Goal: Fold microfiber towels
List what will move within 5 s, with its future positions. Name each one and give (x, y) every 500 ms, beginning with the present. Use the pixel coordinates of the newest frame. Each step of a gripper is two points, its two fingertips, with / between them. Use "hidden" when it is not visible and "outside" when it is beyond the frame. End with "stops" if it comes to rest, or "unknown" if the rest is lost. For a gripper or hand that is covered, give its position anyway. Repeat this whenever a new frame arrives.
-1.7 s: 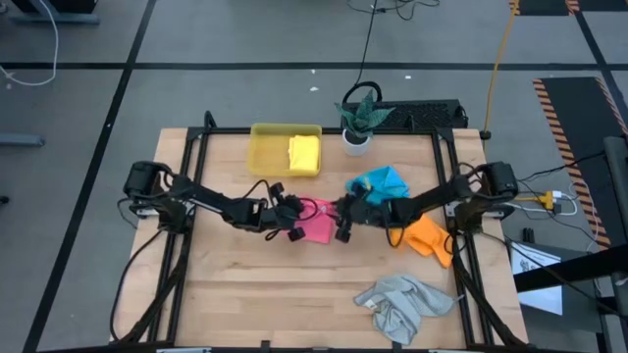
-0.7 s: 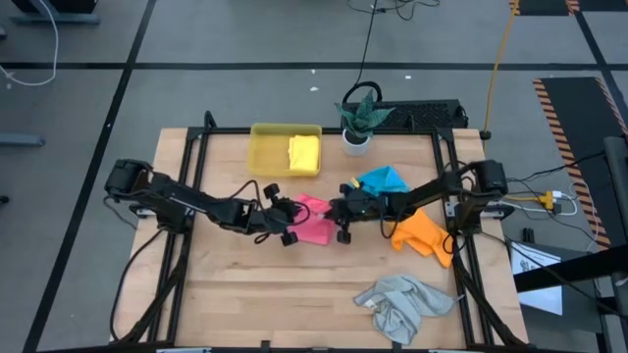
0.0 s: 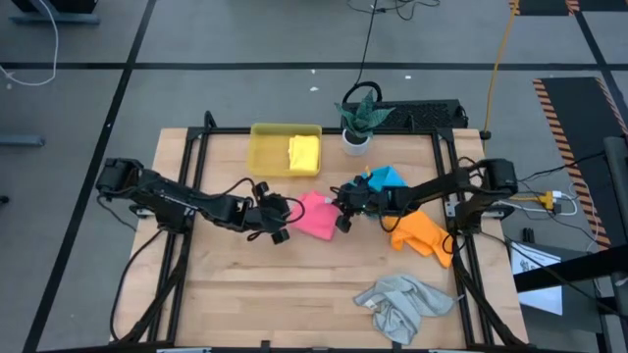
pink microfiber towel: (314, 216) (317, 217) (319, 218) (319, 221) (318, 225) (317, 228) (321, 224) (324, 221) (323, 228) (323, 252) (324, 272)
robot's left gripper: (287, 202)/(291, 212) (302, 213)/(305, 223) (302, 227)/(303, 234) (293, 217)/(296, 223) (287, 208)/(290, 215) (288, 210)/(291, 216) (292, 211)/(296, 217) (300, 222)/(302, 230) (299, 223)/(301, 230) (298, 231)/(300, 238) (297, 249)/(297, 257)
robot's right gripper: (331, 201)/(331, 201) (330, 199)/(330, 199) (332, 199)/(332, 199) (329, 204)/(329, 204) (325, 238)/(325, 238) (325, 211)/(325, 211) (329, 213)/(329, 213) (338, 207)/(341, 198) (316, 232)/(317, 228) (329, 280)/(329, 279) (317, 271)/(315, 265)

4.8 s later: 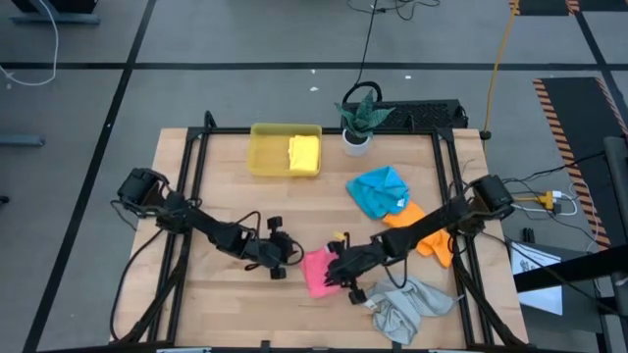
robot's left gripper: (298, 243)/(298, 250) (298, 253)/(298, 261) (301, 249)/(301, 257) (300, 239)/(301, 246) (300, 238)/(301, 245) (297, 256)/(296, 263) (299, 242)/(300, 250) (295, 237)/(296, 245) (303, 254)/(303, 262) (306, 246)/(306, 254) (301, 235)/(303, 242)
robot's right gripper: (326, 285)/(325, 283) (313, 258)/(313, 247) (314, 258)/(314, 256) (312, 254)/(312, 254) (311, 256)/(311, 256) (310, 260)/(310, 260) (309, 260)/(309, 259) (308, 255)/(308, 255) (309, 251)/(308, 245) (318, 249)/(318, 239) (338, 245)/(338, 243)

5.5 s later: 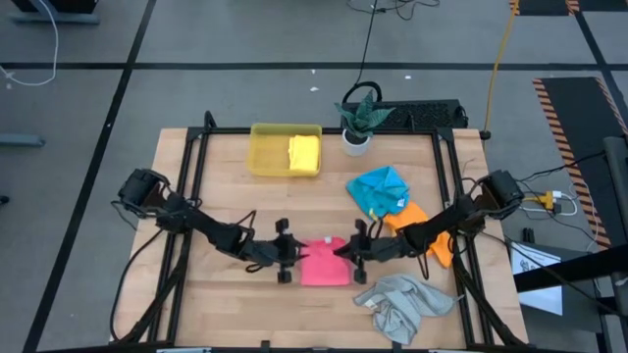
pink microfiber towel: (325, 262) (325, 261) (324, 261) (323, 258) (322, 253) stops
robot's left gripper: (309, 246)/(309, 254) (308, 242)/(309, 249) (308, 240)/(309, 248) (306, 238)/(307, 245) (308, 239)/(310, 246) (303, 230)/(305, 237) (311, 235)/(313, 242) (308, 243)/(308, 250) (309, 258)/(308, 266) (308, 258)/(307, 266) (304, 256)/(303, 263)
robot's right gripper: (334, 252)/(334, 252) (340, 245)/(340, 245) (342, 251)/(343, 243) (336, 249)/(336, 249) (335, 246)/(335, 246) (337, 230)/(337, 230) (334, 254)/(334, 254) (338, 266)/(338, 266) (338, 263)/(338, 263) (339, 263)/(339, 263) (338, 249)/(338, 249)

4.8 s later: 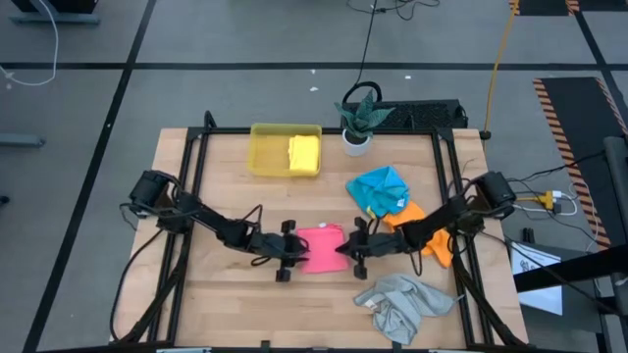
robot's left gripper: (308, 253)/(308, 260) (310, 258)/(309, 266) (308, 261)/(306, 268) (309, 264)/(308, 265) (301, 228)/(301, 229) (303, 227)/(303, 227) (312, 232)/(312, 232) (314, 234)/(314, 235) stops
robot's right gripper: (335, 251)/(335, 251) (334, 253)/(334, 253) (336, 258)/(336, 258) (331, 251)/(331, 251) (333, 227)/(333, 227) (334, 259)/(334, 259) (328, 272)/(326, 263) (331, 270)/(330, 266) (330, 270)/(329, 268) (326, 275)/(322, 265) (326, 269)/(325, 269)

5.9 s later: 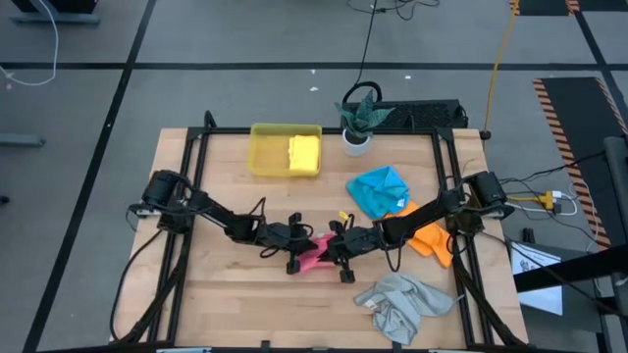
robot's left gripper: (318, 247)/(318, 248) (304, 240)/(305, 241) (308, 242)/(308, 243) (308, 242)/(308, 242) (311, 250)/(311, 251) (304, 237)/(305, 237) (304, 237)/(304, 237) (307, 237)/(307, 237) (299, 232)/(299, 233) (306, 230)/(306, 230) (298, 228)/(299, 229)
robot's right gripper: (318, 259)/(318, 259) (319, 267)/(319, 267) (316, 245)/(316, 245) (317, 244)/(317, 243) (316, 241)/(316, 241) (316, 242)/(316, 239) (322, 233)/(323, 226) (333, 237)/(333, 236) stops

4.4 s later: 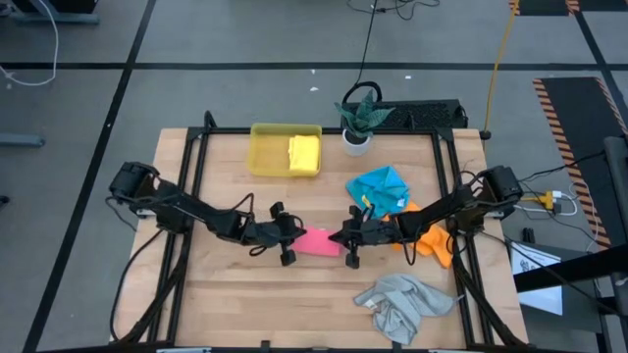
pink microfiber towel: (316, 242) (317, 242) (318, 241) (315, 238) (302, 233) (288, 233) (287, 233) stops
robot's left gripper: (306, 232)/(306, 232) (299, 228)/(299, 228) (297, 223)/(297, 223) (314, 226)/(314, 227) (287, 222)/(287, 222) (285, 234)/(285, 235) (296, 250)/(297, 255) (291, 251)/(288, 267) (286, 240)/(284, 256) (286, 244)/(285, 249) (284, 230)/(284, 231)
robot's right gripper: (328, 238)/(328, 238) (332, 235)/(332, 235) (335, 236)/(335, 234) (336, 257)/(335, 253) (321, 231)/(322, 228) (300, 216)/(300, 213) (326, 237)/(326, 233) (330, 242)/(330, 238) stops

